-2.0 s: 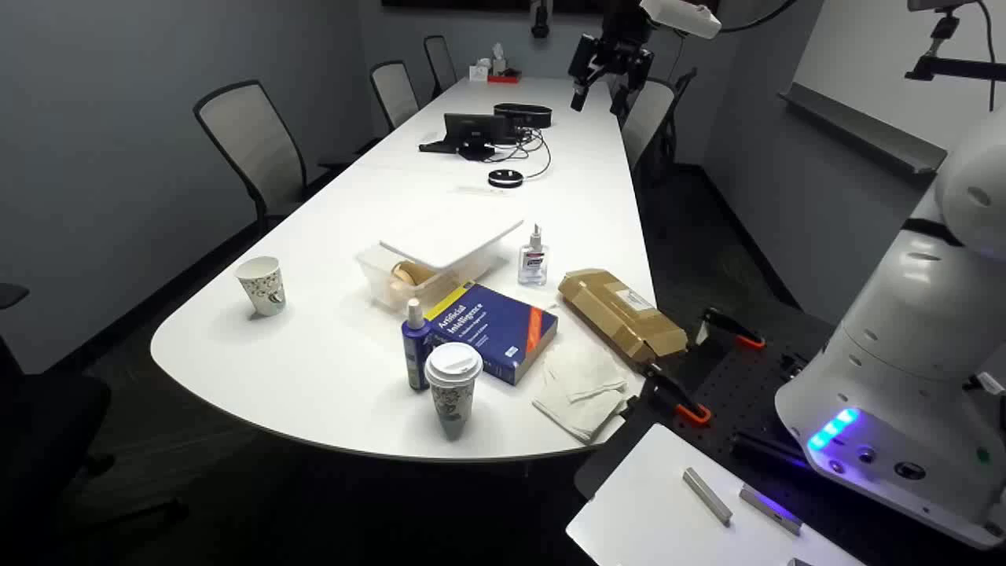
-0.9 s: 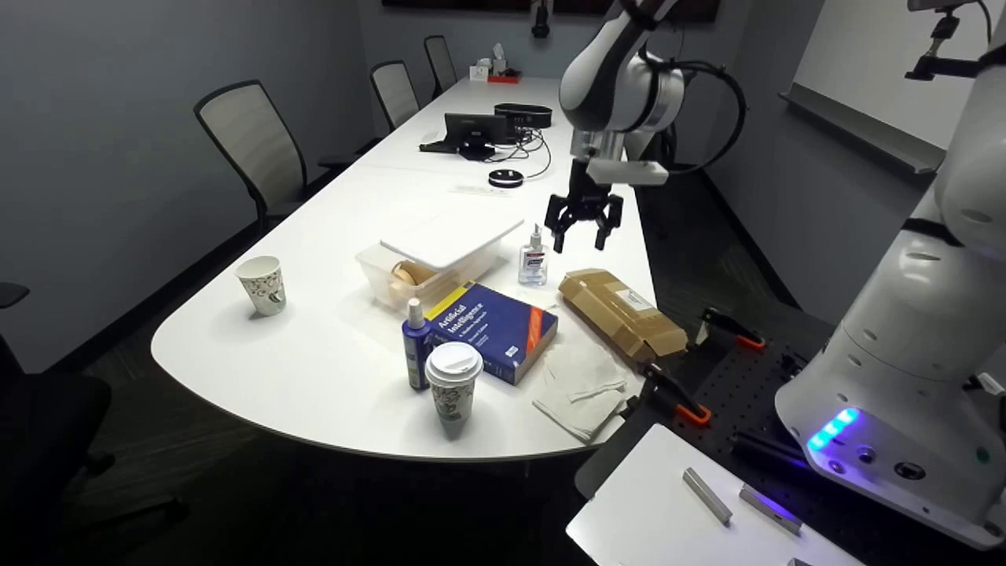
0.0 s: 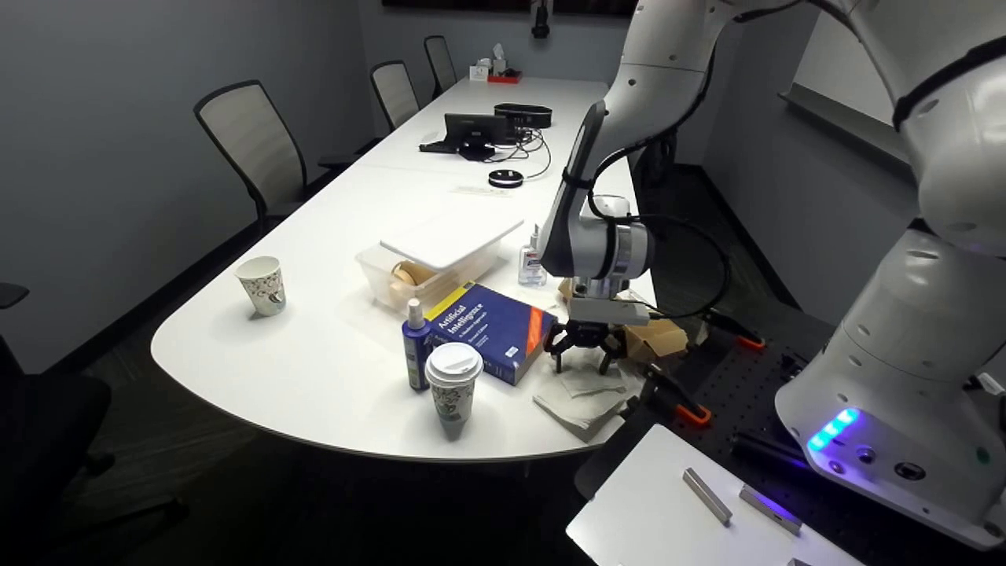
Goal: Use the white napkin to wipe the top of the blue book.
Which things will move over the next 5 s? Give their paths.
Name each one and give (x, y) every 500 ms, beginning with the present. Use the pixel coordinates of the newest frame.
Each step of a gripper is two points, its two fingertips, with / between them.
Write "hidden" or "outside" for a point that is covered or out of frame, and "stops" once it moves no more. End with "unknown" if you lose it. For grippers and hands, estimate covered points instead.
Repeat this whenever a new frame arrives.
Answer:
white napkin: (582, 390) (580, 384) (573, 349) (565, 313) (545, 300) (514, 308) (484, 316) (469, 316) (469, 316) (485, 313) (492, 312)
gripper: (603, 374)/(561, 371) (592, 380)/(568, 379) (581, 366)/(581, 366) (572, 323)/(572, 323) (538, 267)/(538, 267) (495, 277)/(495, 277) (475, 308)/(475, 308) (456, 316)/(456, 316) (457, 317)/(457, 317) (484, 312)/(484, 312) (488, 313)/(488, 313)

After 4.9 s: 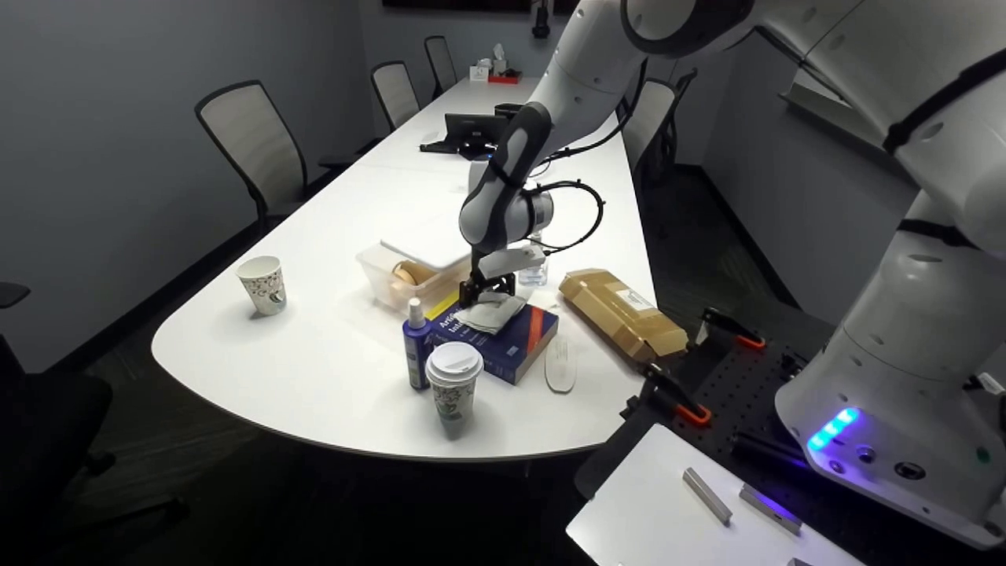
white napkin: (490, 311) (499, 319) (505, 324) (510, 327) (512, 328) (505, 321) (511, 318) (512, 321) (496, 325) (477, 322) (473, 313)
gripper: (488, 311)/(488, 311) (495, 321)/(495, 321) (502, 324)/(502, 324) (508, 334)/(508, 334) (504, 336)/(504, 336) (496, 318)/(496, 318) (508, 304)/(508, 304) (508, 316)/(508, 316) (489, 326)/(489, 326) (464, 322)/(464, 322) (462, 307)/(462, 307)

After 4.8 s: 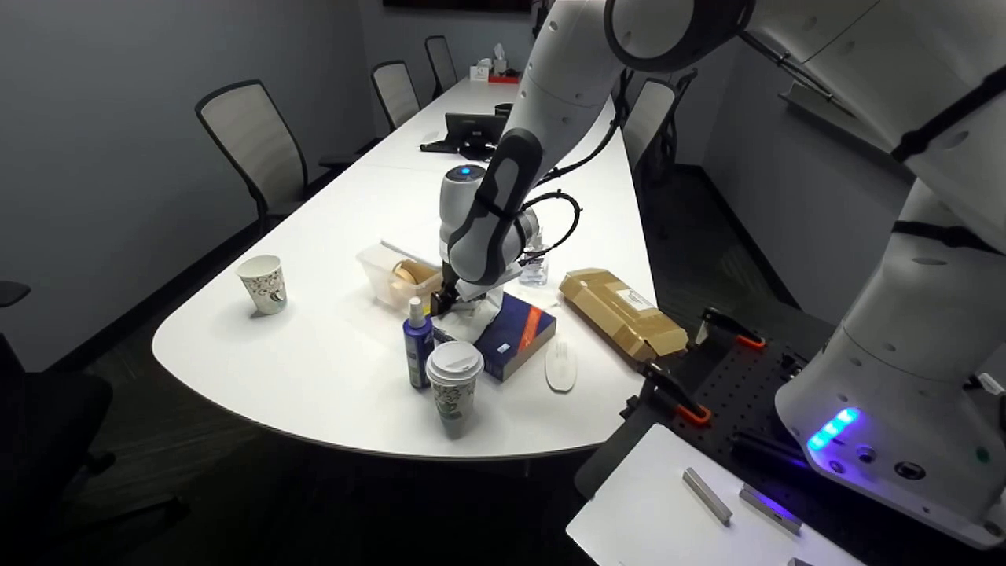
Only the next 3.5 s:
white napkin: (468, 316) (479, 309) (489, 301) (510, 309) (532, 319) (554, 325) (577, 329) (578, 359)
gripper: (459, 314)/(459, 314) (472, 298)/(472, 298) (481, 296)/(481, 296) (498, 304)/(498, 304) (527, 321)/(527, 321) (544, 322)/(544, 322) (569, 339)/(569, 339) (585, 338)/(571, 340)

